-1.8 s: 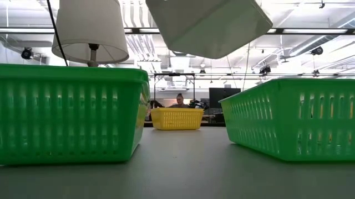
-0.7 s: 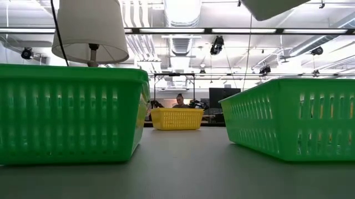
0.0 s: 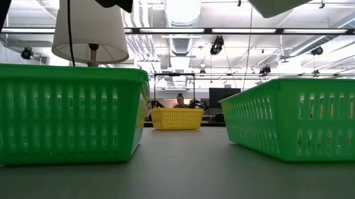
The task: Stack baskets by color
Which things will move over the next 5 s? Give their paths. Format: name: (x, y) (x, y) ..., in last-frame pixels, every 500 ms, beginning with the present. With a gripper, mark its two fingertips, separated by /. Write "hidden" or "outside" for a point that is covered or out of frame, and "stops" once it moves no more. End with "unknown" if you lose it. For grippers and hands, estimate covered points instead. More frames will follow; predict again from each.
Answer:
white plastic basket: (276, 3) (282, 3) (276, 3) (273, 3) (277, 5) (282, 8) (286, 10) (282, 9) (269, 13) (232, 23) (201, 30)

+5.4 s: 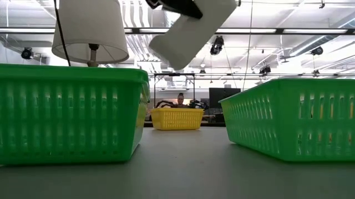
white plastic basket: (194, 30) (189, 38) (172, 69) (189, 85) (203, 102) (206, 116) (206, 116) (208, 113) (220, 93) (246, 56) (259, 71)
left gripper: (202, 17)/(200, 18) (195, 30)/(193, 30) (167, 65)/(166, 64) (189, 80)/(188, 80) (210, 91)/(208, 91) (220, 81)/(215, 83) outside outside outside outside outside
right gripper: outside outside outside outside (267, 40)/(269, 41) (257, 59)/(260, 61) (230, 87)/(236, 88) (219, 114)/(222, 115) (224, 95)/(226, 96) (248, 58)/(250, 59) (260, 72)/(263, 73)

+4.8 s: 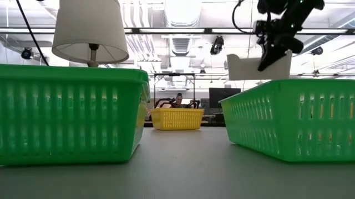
white plastic basket: (259, 67) (260, 77) (266, 86) hidden hidden hidden hidden hidden hidden hidden hidden
right gripper: (258, 70)/(261, 71) (263, 76)/(266, 77) (268, 86)/(270, 87) (268, 93)/(271, 94) (269, 101)/(272, 101) (269, 96)/(272, 96) (268, 83)/(271, 82) (273, 83)/(277, 82) (279, 87)/(284, 86) (281, 94)/(284, 93) (273, 77)/(275, 76)

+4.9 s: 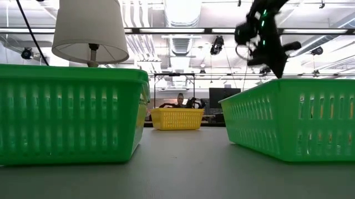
right gripper: (278, 78)/(280, 78) (250, 69)/(252, 70) (249, 67)/(251, 69) (246, 58)/(247, 60) (242, 48)/(244, 50) (242, 49)/(244, 51) (246, 49)/(247, 51) (267, 26)/(272, 35) (278, 19)/(284, 30) (286, 16)/(292, 28) (293, 11)/(299, 26)

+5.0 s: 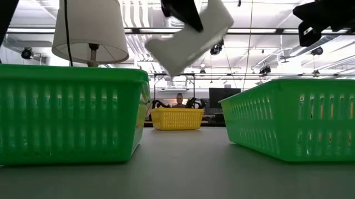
white plastic basket: (191, 38) (209, 74) (206, 87) (206, 88) (213, 108) (214, 117) (214, 117) (214, 117) (214, 117) (217, 104) (223, 80)
left gripper: (202, 30)/(200, 31) (221, 64)/(220, 65) (220, 81)/(217, 81) (219, 82)/(217, 83) (220, 82)/(215, 84) (224, 50)/(215, 54) outside outside outside outside outside
right gripper: (293, 11)/(299, 26) (292, 12)/(299, 27) (291, 12)/(299, 28) (292, 13)/(299, 29) (292, 13)/(299, 29) (276, 31)/(280, 33) (255, 63)/(258, 65) (237, 68)/(240, 71) (224, 97)/(228, 99) (226, 103)/(230, 104) (234, 82)/(237, 83)

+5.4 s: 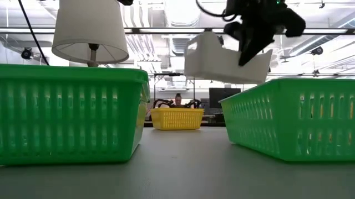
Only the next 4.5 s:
white plastic basket: (227, 61) (247, 68) (259, 78) (267, 87) (266, 93) (266, 93) (266, 96) hidden hidden hidden
right gripper: (240, 65)/(242, 66) (255, 70)/(257, 71) (263, 78)/(265, 79) (270, 86)/(272, 87) (272, 94)/(274, 95) (272, 95)/(274, 95) (271, 98)/(273, 99) (265, 85)/(267, 86) (259, 71)/(262, 73) (256, 63)/(258, 65)

